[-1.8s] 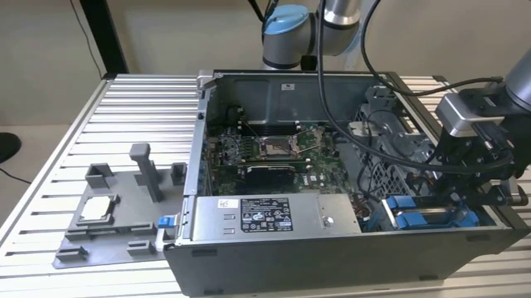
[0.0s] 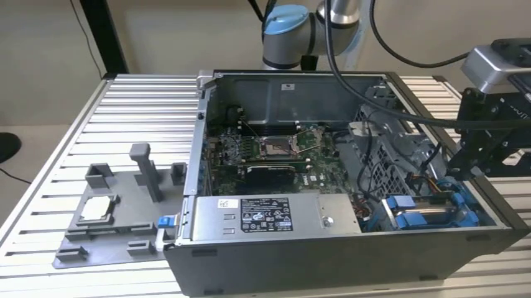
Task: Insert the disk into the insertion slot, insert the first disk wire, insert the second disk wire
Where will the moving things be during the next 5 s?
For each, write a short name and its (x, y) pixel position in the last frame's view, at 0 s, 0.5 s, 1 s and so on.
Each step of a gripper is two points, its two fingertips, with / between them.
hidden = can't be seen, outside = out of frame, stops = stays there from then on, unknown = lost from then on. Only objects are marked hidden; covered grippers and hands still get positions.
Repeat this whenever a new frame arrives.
gripper: (450, 141)/(485, 192) (450, 141)/(485, 192) (450, 140)/(485, 192) (451, 140)/(485, 192) (460, 142)/(496, 193) (457, 140)/(490, 190) (453, 139)/(484, 189) (450, 141)/(479, 190) stops

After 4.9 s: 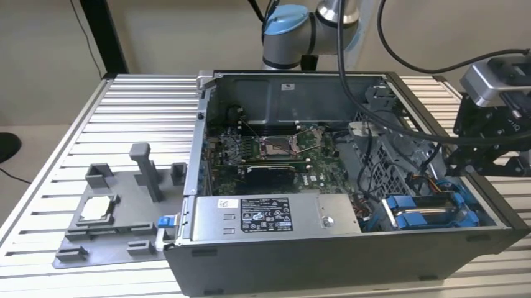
gripper: (449, 139)/(477, 188) (448, 140)/(476, 189) (448, 141)/(476, 190) (448, 141)/(476, 190) (455, 169)/(455, 169) (456, 167)/(456, 167) (453, 164)/(453, 164) (442, 166)/(442, 166) (443, 175)/(443, 175) (442, 181)/(442, 181) (439, 185)/(439, 185)

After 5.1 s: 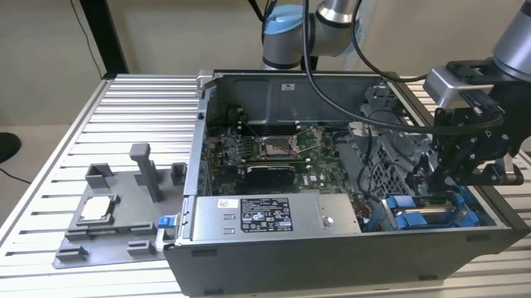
gripper: (439, 185)/(439, 185) (439, 185)/(439, 185) (439, 186)/(439, 186) (438, 187)/(438, 187) (437, 188)/(437, 188) (437, 189)/(437, 189) (436, 190)/(436, 190) (435, 191)/(435, 191) (434, 192)/(434, 192) stops

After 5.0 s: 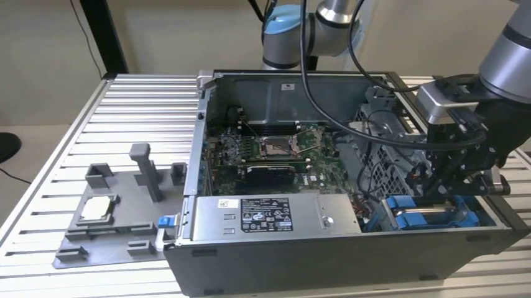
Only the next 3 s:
gripper: (432, 195)/(432, 195) (432, 195)/(432, 195) (432, 195)/(432, 195) (423, 166)/(454, 214) (426, 160)/(458, 208) (432, 150)/(466, 199) (440, 139)/(476, 188)

